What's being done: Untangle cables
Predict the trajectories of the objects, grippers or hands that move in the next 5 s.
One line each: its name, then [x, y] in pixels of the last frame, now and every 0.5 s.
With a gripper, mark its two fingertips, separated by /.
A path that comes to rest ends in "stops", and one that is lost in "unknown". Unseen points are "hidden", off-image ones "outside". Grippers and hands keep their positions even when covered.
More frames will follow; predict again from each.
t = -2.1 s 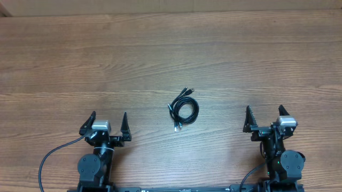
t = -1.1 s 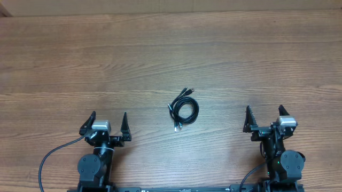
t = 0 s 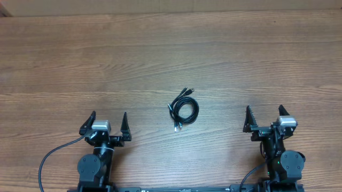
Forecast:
black USB cable: [184, 109] [184, 109] [184, 109] [184, 109] [184, 109] [184, 109] [184, 109] [184, 109] [182, 111] [184, 104] [181, 98]
thin black cable: [184, 109] [184, 109] [184, 109] [184, 109] [184, 109] [184, 109] [184, 109] [184, 109] [182, 111] [184, 105] [181, 102]
robot's left gripper: [96, 112]/[124, 113] [125, 109]/[145, 122] [106, 106]/[137, 120] [128, 107]/[151, 104] [134, 109]/[160, 103] [134, 108]/[159, 101] [132, 111]/[157, 103] [132, 110]/[157, 103] [133, 110]/[157, 103] [149, 105]/[171, 96] [153, 102]/[176, 94]
robot's right gripper: [250, 107]/[279, 106] [220, 132]/[237, 111] [240, 137]/[270, 112] [238, 125]/[258, 118] [243, 108]/[262, 116] [208, 108]/[230, 113] [200, 106]/[211, 110] [194, 110]/[203, 113] [195, 118]/[195, 118] [183, 96]/[183, 96] [178, 87]/[178, 87]

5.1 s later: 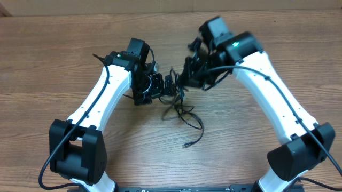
black USB cable: [181, 98] [190, 86] [208, 89] [191, 78] [186, 58] [213, 35] [205, 35] [183, 28] [150, 53] [167, 48] [170, 61]
black cable with silver plug: [185, 110] [189, 103] [200, 110] [194, 116] [192, 118] stops
thin black cable: [180, 101] [191, 92] [212, 97] [199, 100] stops
robot's left gripper: [152, 101]/[175, 94] [146, 101]/[169, 92] [162, 90]/[174, 82] [161, 95]/[178, 87] [151, 96]/[172, 90] [163, 93]/[180, 88] [179, 77]/[184, 75] [159, 46]/[175, 53] [149, 29]/[163, 33] [155, 35]/[155, 35] [151, 31]/[151, 31]
robot's right gripper: [180, 82]/[180, 82] [185, 48]/[185, 48] [209, 57]/[209, 57] [193, 55]/[193, 55] [193, 31]/[193, 31] outside outside outside [151, 1]/[151, 1] [151, 4]/[151, 4] [171, 9]/[173, 12]

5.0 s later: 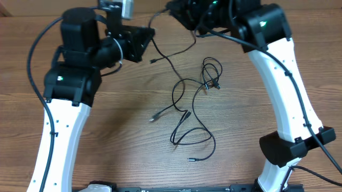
black USB cable: [170, 61] [136, 31] [135, 24] [134, 19] [95, 31] [76, 37] [69, 40] [61, 43] [55, 46] stops
robot's left gripper: [151, 31]/[151, 31] outside outside outside [53, 0]/[53, 0] outside/[3, 28] [21, 63]/[38, 52] [74, 61]/[88, 53] [85, 59]/[98, 56] [89, 64]/[98, 61] [91, 63]/[93, 63]
robot's right gripper: [171, 9]/[173, 12] [197, 27]/[218, 45] [186, 52]/[211, 64] [162, 74]/[190, 78] [163, 75]/[193, 78] [164, 75]/[193, 77] [164, 73]/[194, 76] stops

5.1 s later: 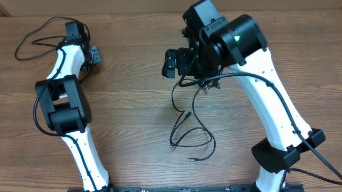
black USB cable: [55, 46] [47, 38] [47, 34] [52, 35] stops
robot's left gripper: [92, 62]/[92, 62] [81, 36]/[81, 36] [64, 15]/[64, 15] [64, 43]/[82, 36] [35, 55]/[56, 45] [34, 62]/[35, 60] [41, 59]/[41, 59] [33, 54]/[33, 54] [11, 31]/[20, 20] [94, 44]/[105, 28] [145, 58]/[167, 52]
robot's right gripper: [166, 74]/[196, 76] [166, 74]/[196, 76] [166, 74]/[196, 76] [166, 74]/[196, 76] [166, 74]/[196, 76] [166, 74]/[196, 76] [166, 74]/[196, 76] [163, 75]/[193, 78] [165, 74]/[195, 77] [210, 46]/[238, 56] [231, 41]/[260, 50]

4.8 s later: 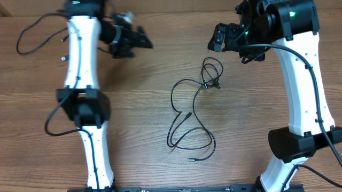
black cable with silver plug: [190, 118] [190, 118] [190, 118] [190, 118] [191, 116] [192, 106] [209, 70] [201, 57] [184, 55] [167, 61] [178, 46]
thin black cable: [200, 103] [200, 103] [200, 103] [200, 104] [201, 103] [205, 98] [209, 96] [208, 96] [204, 97] [195, 100] [197, 97]
robot's left gripper: [139, 55]/[157, 47] [144, 51]/[171, 52] [158, 111]/[185, 117] [159, 127]/[177, 132] [169, 132]/[169, 132] [182, 95]/[182, 95] [200, 51]/[200, 51] [207, 25]/[207, 25] outside [148, 27]/[148, 27] outside
robot's right gripper: [212, 47]/[241, 54] [264, 49]/[293, 63] [248, 74]/[274, 88] [247, 64]/[272, 77] stops

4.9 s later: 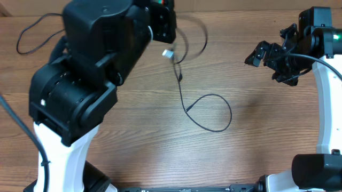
black cable with silver plug: [183, 44] [158, 56] [161, 91] [162, 93] [162, 96] [162, 92] [162, 89] [162, 87] [161, 86] [161, 84] [151, 71]
robot's left gripper: outside outside [156, 50]/[156, 50] [165, 51]/[168, 51] [170, 57]/[178, 58] [153, 47]/[178, 50] [159, 16]/[185, 14] [177, 28]/[197, 29] [180, 41]/[193, 43] [180, 42]/[195, 43] [185, 41]/[185, 41]

